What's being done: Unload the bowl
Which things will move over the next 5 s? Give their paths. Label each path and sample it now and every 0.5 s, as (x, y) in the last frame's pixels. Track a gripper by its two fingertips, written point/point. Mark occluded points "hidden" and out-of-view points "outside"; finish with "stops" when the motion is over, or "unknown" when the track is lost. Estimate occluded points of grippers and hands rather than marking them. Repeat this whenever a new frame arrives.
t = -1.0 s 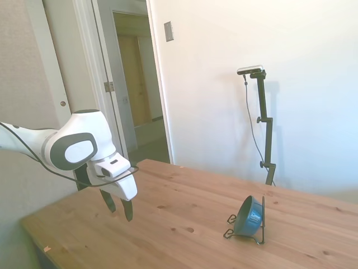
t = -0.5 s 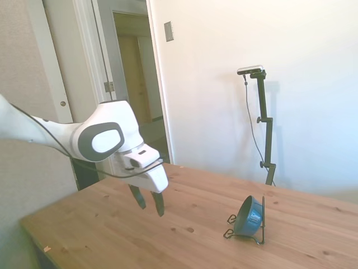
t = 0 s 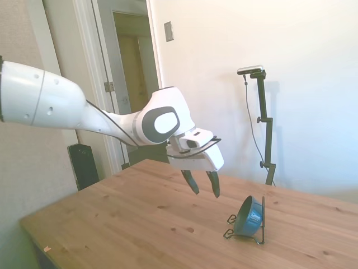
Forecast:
blue bowl: (248, 216) (248, 216) (248, 216) (248, 216) (248, 216) (248, 216) (248, 216) (247, 215) (246, 210) (244, 204) (243, 198)
gripper: (216, 195)/(198, 192) (238, 189)/(220, 189) (237, 191)/(219, 194) (253, 198)/(234, 200) (259, 201)/(239, 203) (260, 199)/(240, 201) (255, 199)/(241, 201) (252, 200)/(245, 201) (248, 202)/(248, 202) (246, 198)/(246, 198) (244, 191)/(244, 191)

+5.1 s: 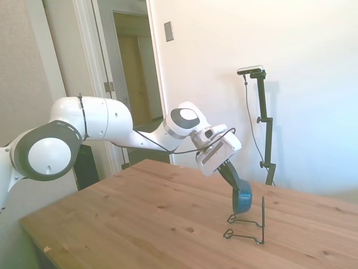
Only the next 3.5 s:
blue bowl: (242, 197) (224, 180) (208, 167) (194, 170) (195, 180) (200, 187) (206, 194) (206, 194)
gripper: (239, 187)/(239, 187) (227, 169)/(227, 169) (212, 156)/(212, 156) (202, 168)/(202, 168) (206, 183)/(206, 183) (213, 191)/(213, 191) (220, 193)/(220, 193) (222, 189)/(217, 187)

